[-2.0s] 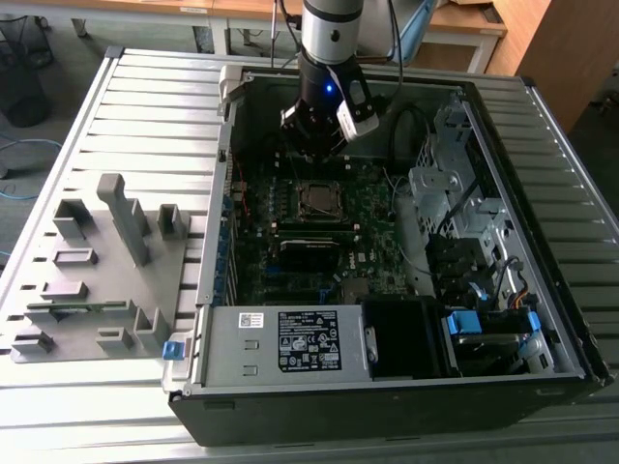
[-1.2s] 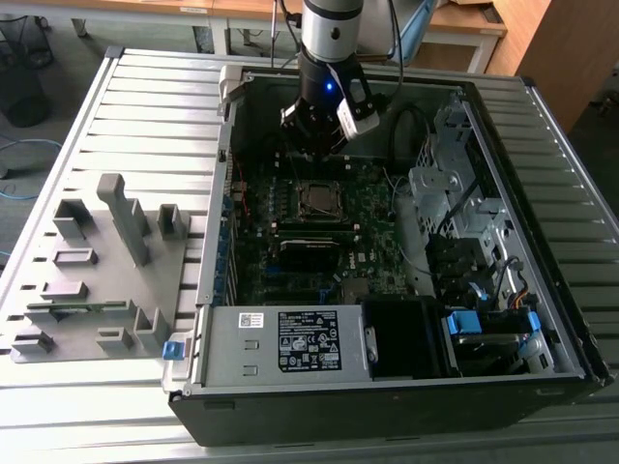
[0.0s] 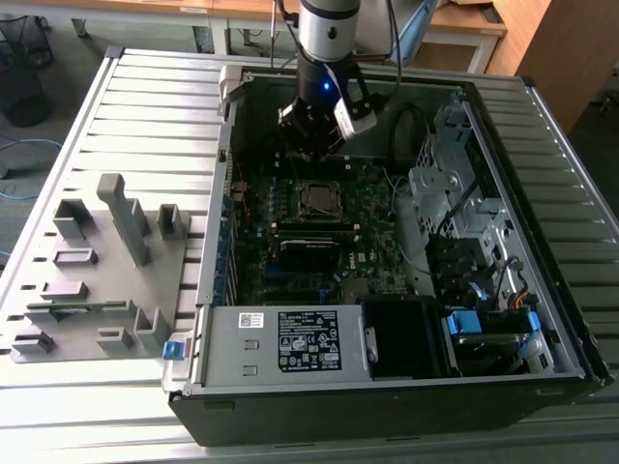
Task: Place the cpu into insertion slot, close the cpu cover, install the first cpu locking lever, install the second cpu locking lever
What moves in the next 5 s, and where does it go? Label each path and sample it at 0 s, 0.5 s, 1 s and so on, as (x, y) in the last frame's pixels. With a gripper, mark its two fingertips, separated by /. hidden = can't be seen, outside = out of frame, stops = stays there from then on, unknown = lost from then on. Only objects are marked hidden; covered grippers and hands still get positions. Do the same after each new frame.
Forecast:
black robot gripper: (312, 164)/(316, 164) (309, 164)/(313, 164) (306, 164)/(309, 164) (301, 164)/(305, 164) (296, 164)/(300, 164) (291, 163)/(295, 163) (288, 163)/(292, 163) (284, 163)/(288, 163) stops

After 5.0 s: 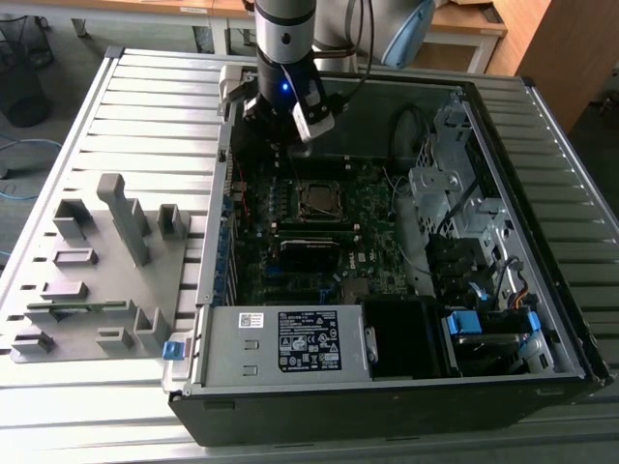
metal CPU locking lever: (294, 168) (294, 168) (294, 168) (294, 168) (295, 168) (297, 167) (299, 166) (309, 168) (315, 170) stops
black robot gripper: (280, 164)/(284, 164) (280, 164)/(284, 164) (280, 164)/(284, 164) (280, 164)/(284, 164) (283, 163)/(286, 163) (288, 162)/(292, 162) (293, 161)/(297, 161) (298, 160)/(302, 160) (302, 160)/(306, 160) (304, 160)/(308, 160) (309, 161)/(313, 161)

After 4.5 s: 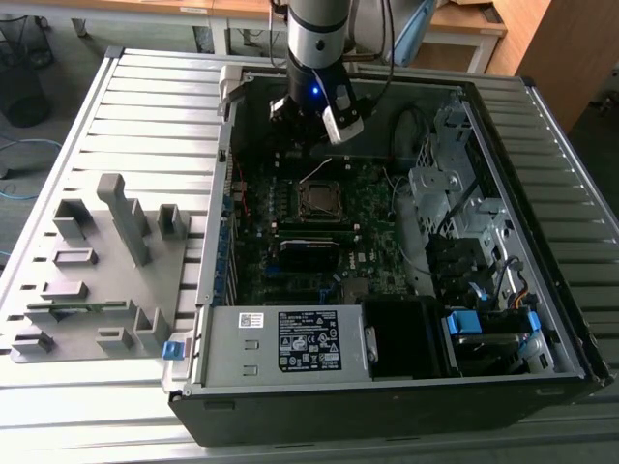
black robot gripper: (304, 160)/(308, 160) (309, 161)/(313, 161) (313, 162)/(317, 162) (313, 163)/(317, 163) (314, 164)/(318, 164) (315, 165)/(319, 165) stops

